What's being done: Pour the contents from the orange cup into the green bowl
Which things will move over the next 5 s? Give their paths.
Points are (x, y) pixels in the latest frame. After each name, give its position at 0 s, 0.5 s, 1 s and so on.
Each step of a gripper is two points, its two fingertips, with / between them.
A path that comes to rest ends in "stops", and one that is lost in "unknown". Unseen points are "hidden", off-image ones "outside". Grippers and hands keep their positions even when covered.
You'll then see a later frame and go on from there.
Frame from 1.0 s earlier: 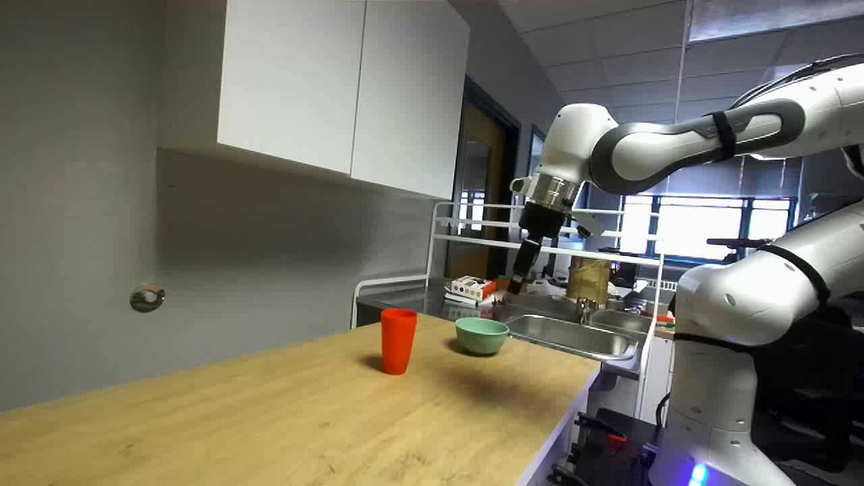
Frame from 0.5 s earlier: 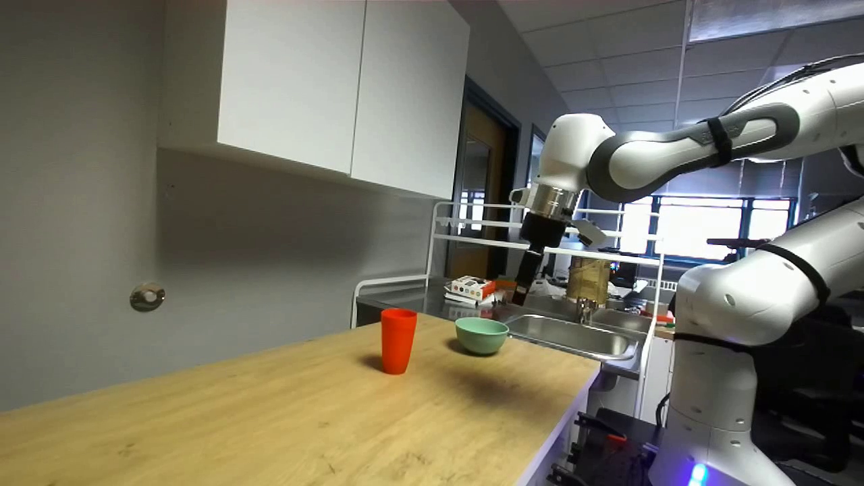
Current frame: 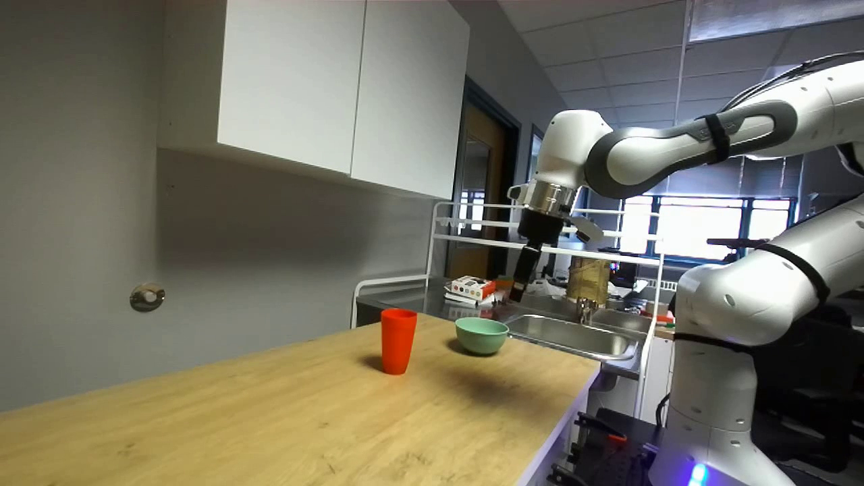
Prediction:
orange cup: (397, 340) (397, 340) (397, 340) (397, 340) (395, 340) (393, 340) (392, 335) (393, 326) (406, 312) (436, 304) (441, 293)
gripper: (520, 287)/(515, 298) (497, 282)/(491, 293) (453, 274)/(444, 283) (409, 282)/(397, 290) (389, 309)/(376, 317) (385, 323)/(373, 329) (381, 324)/(378, 325) (382, 319)/(381, 319) (405, 295)/(404, 295) (438, 289)/(437, 288) (447, 280)/(447, 279)

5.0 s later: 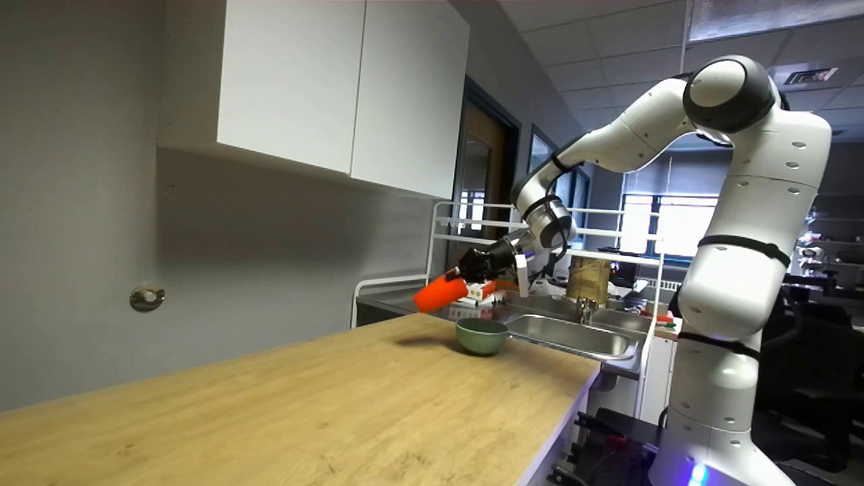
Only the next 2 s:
orange cup: (441, 293) (450, 292) (458, 290) (458, 283) (456, 277)
gripper: (447, 280)/(447, 279) (459, 280)/(459, 279) (472, 281)/(473, 280) (472, 272)/(473, 271) (471, 270)/(472, 268)

